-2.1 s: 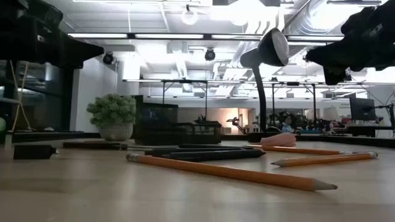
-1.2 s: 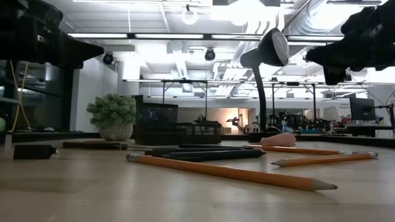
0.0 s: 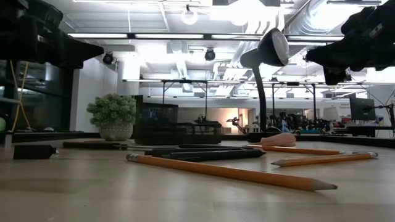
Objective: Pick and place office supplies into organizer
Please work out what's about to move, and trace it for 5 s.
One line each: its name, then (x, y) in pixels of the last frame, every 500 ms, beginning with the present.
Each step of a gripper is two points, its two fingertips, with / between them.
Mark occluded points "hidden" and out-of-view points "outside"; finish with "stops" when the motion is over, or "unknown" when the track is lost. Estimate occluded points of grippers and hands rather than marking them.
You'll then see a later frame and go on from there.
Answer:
robot's left gripper: (103, 51)/(103, 51) (103, 51)/(103, 51) (103, 51)/(103, 51) (104, 51)/(103, 51) (103, 51)/(103, 51) (106, 52)/(106, 52) (107, 36)/(107, 36) (129, 4)/(129, 4) outside (145, 16)/(145, 16) (143, 14)/(143, 14)
robot's right gripper: (308, 55)/(307, 57) (308, 55)/(307, 57) (308, 55)/(307, 57) (308, 55)/(307, 57) (308, 55)/(307, 57) (308, 54)/(307, 56) (302, 41)/(302, 44) (304, 13)/(301, 19) (304, 31)/(292, 38) (289, 91)/(275, 92) (284, 133)/(269, 131)

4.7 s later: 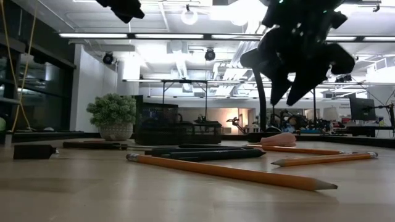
pink eraser: (278, 141) (278, 141) (277, 141) (254, 122) (222, 99) (201, 93) (197, 109) (198, 121) (200, 129) (202, 134) (202, 135)
robot's right gripper: (285, 108)/(270, 107) (287, 144)/(274, 141) (282, 150)/(278, 149) (269, 127)/(268, 127) (223, 84)/(223, 84) (205, 97)/(205, 97) (199, 105)/(198, 105) (201, 122)/(200, 121) (203, 124)/(198, 120) (200, 109)/(193, 104) (230, 75)/(229, 78)

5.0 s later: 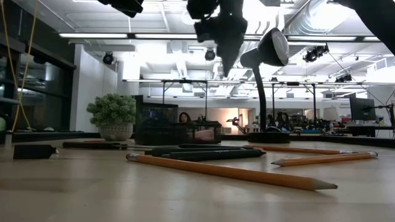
robot's left gripper: (141, 10)/(141, 10) (148, 2)/(148, 2) outside outside outside outside outside outside outside stops
robot's right gripper: (230, 75)/(229, 78) (284, 79)/(282, 83) (324, 101)/(331, 103) (348, 128)/(353, 128) (333, 145)/(339, 145) (340, 146)/(346, 145) (340, 146)/(346, 145) (340, 147)/(346, 146) (348, 155)/(354, 153) (360, 163)/(366, 160) (360, 164)/(362, 163)

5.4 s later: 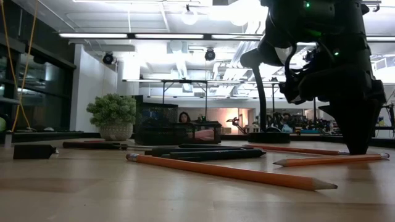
orange pencil: (301, 150) (286, 138) (255, 107) (219, 63) (197, 31) (195, 30) (187, 28) (174, 18) (172, 19) stops
robot's left gripper: outside outside outside outside outside outside/(157, 1) (164, 11)/(150, 26) (164, 13)/(151, 27) (166, 9)/(156, 22) (166, 10)/(159, 18) (165, 14)/(158, 22)
robot's right gripper: (361, 162)/(362, 162) (342, 143)/(342, 143) (301, 115)/(301, 115) (250, 68)/(250, 68) (230, 35)/(230, 35) (229, 40)/(229, 40) (219, 35)/(219, 35) (195, 14)/(195, 14) (196, 22)/(196, 22) (193, 19)/(193, 19) (189, 14)/(189, 14)

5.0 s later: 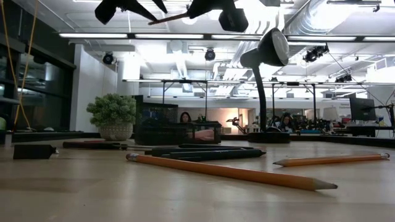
orange pencil: (171, 18) (167, 12) (166, 14) (165, 17) (165, 19) (172, 36) (173, 53) (166, 68) (162, 77) (165, 94) (166, 114)
robot's left gripper: (165, 14)/(158, 22) (164, 15)/(157, 23) (161, 18)/(160, 19) (160, 19)/(159, 19) (156, 30)/(156, 30) (166, 44)/(166, 44) (174, 62)/(174, 62) (166, 79)/(166, 79) (161, 86)/(161, 86) (164, 95)/(164, 95) (162, 97)/(165, 97)
robot's right gripper: (189, 14)/(189, 14) (184, 7)/(184, 7) (184, 7)/(184, 7) (183, 9)/(184, 13) outside/(191, 11) outside/(217, 1) outside/(222, 3) stops

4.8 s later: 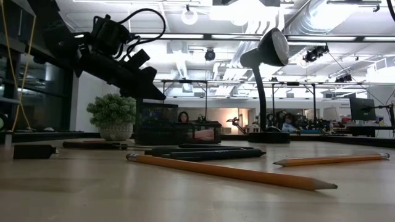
robot's left gripper: (163, 97)/(164, 97) (165, 95)/(167, 95) (178, 54)/(179, 54) (187, 28)/(187, 28) (201, 5)/(201, 5) outside outside outside outside outside outside
robot's right gripper: outside/(221, 3) outside/(231, 8) (254, 24)/(262, 29) (349, 75)/(337, 85) outside/(366, 128) outside/(360, 144) outside/(366, 153) outside/(370, 153) outside/(387, 162) outside outside

